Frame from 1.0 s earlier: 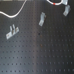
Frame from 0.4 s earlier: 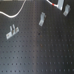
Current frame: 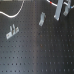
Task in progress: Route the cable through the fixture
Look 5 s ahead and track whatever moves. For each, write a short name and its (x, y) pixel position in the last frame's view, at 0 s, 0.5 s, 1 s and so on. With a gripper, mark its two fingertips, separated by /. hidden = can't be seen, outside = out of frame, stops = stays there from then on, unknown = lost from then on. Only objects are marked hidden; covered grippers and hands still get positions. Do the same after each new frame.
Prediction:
white cable with colored markers: (49, 1) (49, 1) (49, 1) (50, 1) (51, 1) (53, 1) (56, 1) (62, 1) (68, 1) (53, 0) (50, 0)
robot gripper: (69, 8)/(70, 7) (67, 8)/(68, 6) (65, 6)/(66, 5) (64, 6)/(65, 5) (60, 5)/(61, 3) (55, 2)/(56, 1) (52, 1)/(53, 0) outside outside (65, 3)/(66, 1) (66, 5)/(66, 4)

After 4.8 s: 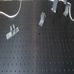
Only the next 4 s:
white cable with colored markers: (51, 0) (49, 1) stops
robot gripper: (65, 4)/(66, 3) (66, 6)/(66, 4) (65, 6)/(66, 5) (64, 6)/(65, 5) (64, 7)/(65, 6) (64, 8)/(65, 7) (64, 9)/(65, 8) (64, 9)/(65, 8) (62, 9)/(63, 8)

